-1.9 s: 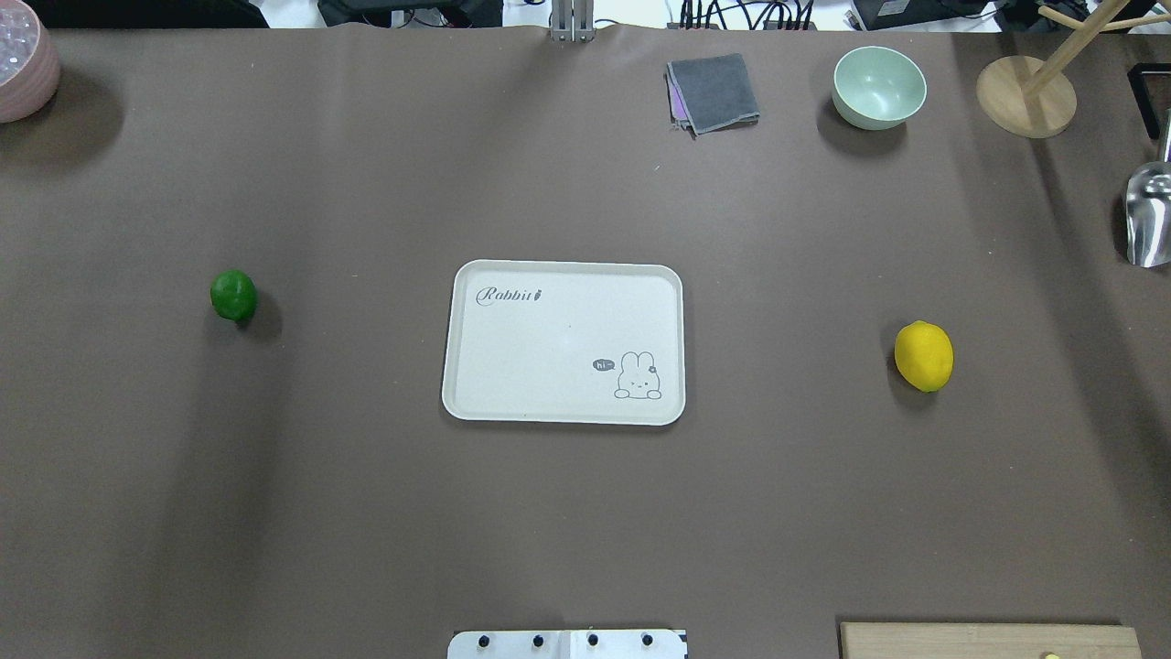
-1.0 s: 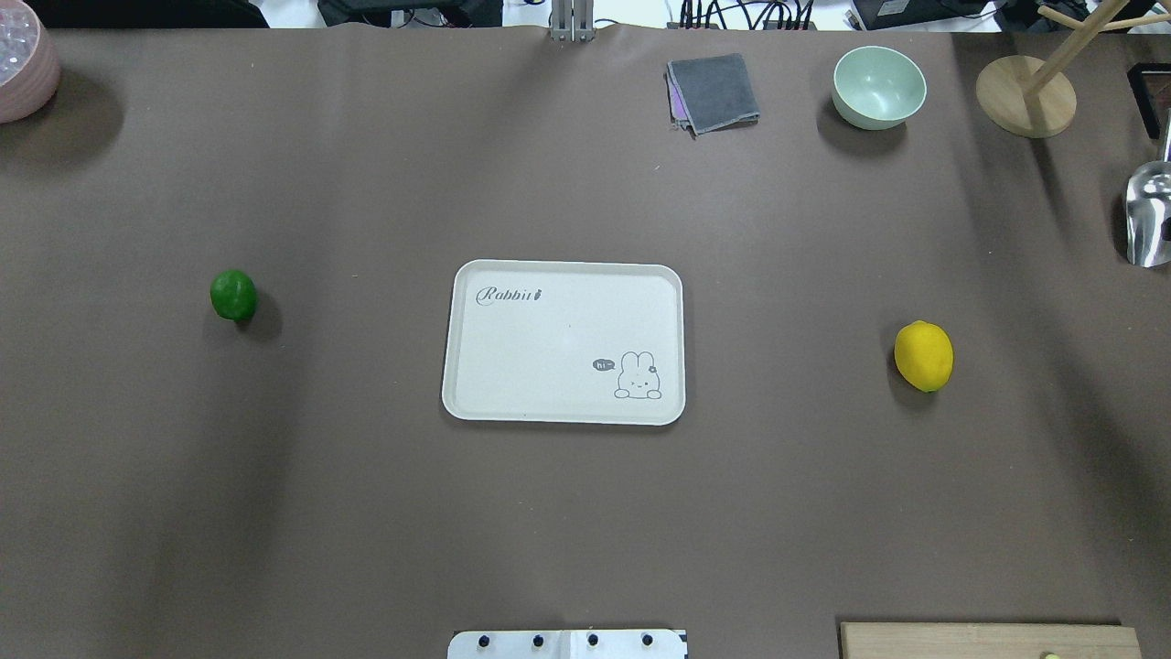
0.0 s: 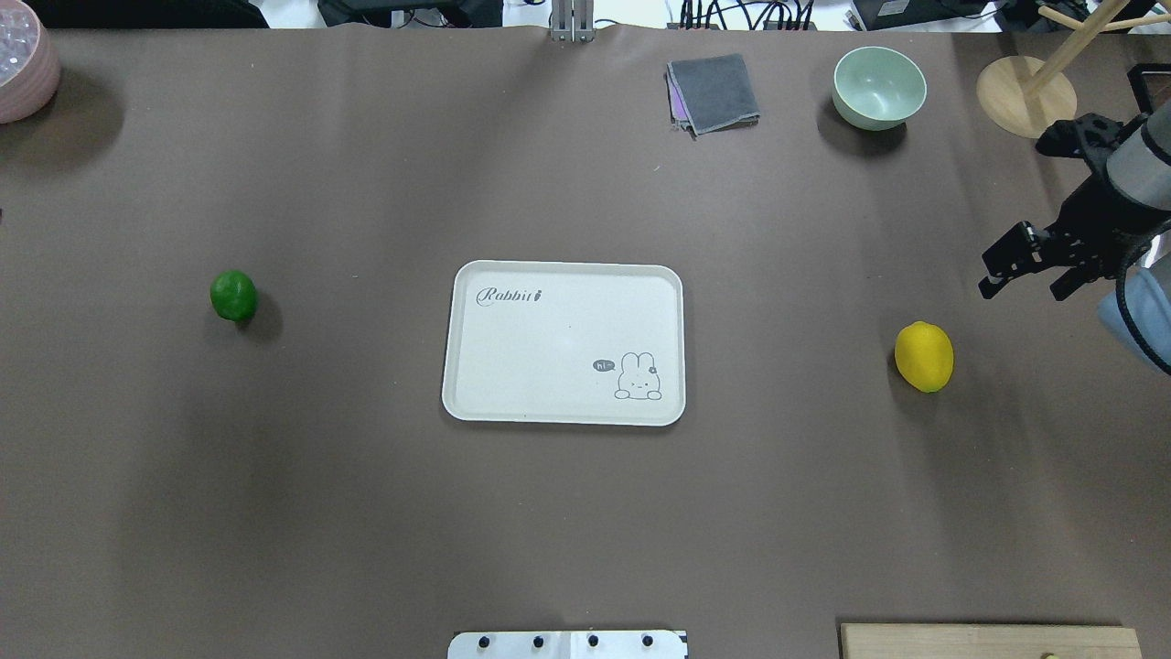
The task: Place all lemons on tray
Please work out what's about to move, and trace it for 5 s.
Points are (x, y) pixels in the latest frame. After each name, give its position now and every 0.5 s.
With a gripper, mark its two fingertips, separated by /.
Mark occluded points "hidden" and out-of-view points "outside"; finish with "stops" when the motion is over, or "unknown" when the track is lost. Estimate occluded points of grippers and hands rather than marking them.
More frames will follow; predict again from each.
green lemon: (232, 295) (232, 295) (232, 294) (227, 290) (222, 286) (209, 276) (133, 219) (111, 199) (107, 190) (145, 194) (226, 199)
yellow lemon: (924, 355) (924, 355) (924, 355) (923, 352) (921, 349) (909, 338) (807, 267) (728, 274) (657, 308) (649, 329) (646, 328)
robot's left gripper: (0, 252)/(82, 237) (129, 275)/(203, 262) (189, 279)/(257, 268) (211, 294)/(269, 287) (230, 298)/(265, 294) (194, 276)/(233, 273) (118, 225)/(162, 221) (79, 188)/(125, 182) (95, 192)/(141, 186) (162, 207)/(207, 204) (217, 203)/(262, 199)
robot's right gripper: (955, 318)/(1018, 316) (924, 336)/(985, 332) (904, 345)/(963, 340) (895, 361)/(952, 354) (901, 365)/(952, 358) (886, 349)/(927, 343) (788, 279)/(829, 273) (676, 261)/(717, 253) (623, 321)/(662, 312) (626, 342)/(665, 333) (629, 310)/(685, 299)

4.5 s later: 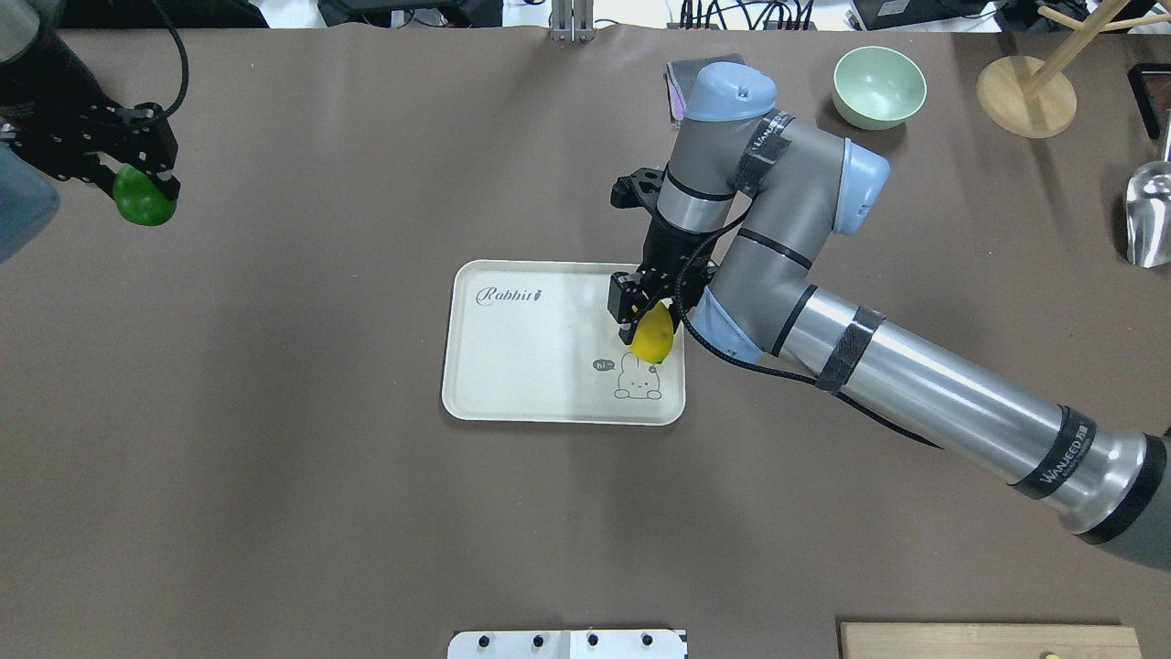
green lemon: (143, 194) (223, 199) (283, 209) (386, 244) (498, 284) (513, 306) (516, 316) stops
robot's left gripper: (160, 206)/(205, 203) (216, 203)/(261, 199) (297, 220)/(342, 214) (417, 265)/(460, 261) (490, 286)/(528, 286) (501, 310)/(536, 312) (482, 304)/(546, 308) (362, 243)/(429, 248) (124, 183)/(191, 196) outside/(31, 217) outside
robot's right gripper: (626, 342)/(665, 333) (628, 312)/(684, 301) (710, 247)/(765, 248) (848, 272)/(897, 279) (943, 252)/(991, 258) (1057, 251)/(1121, 248) (1152, 240)/outside outside outside outside outside

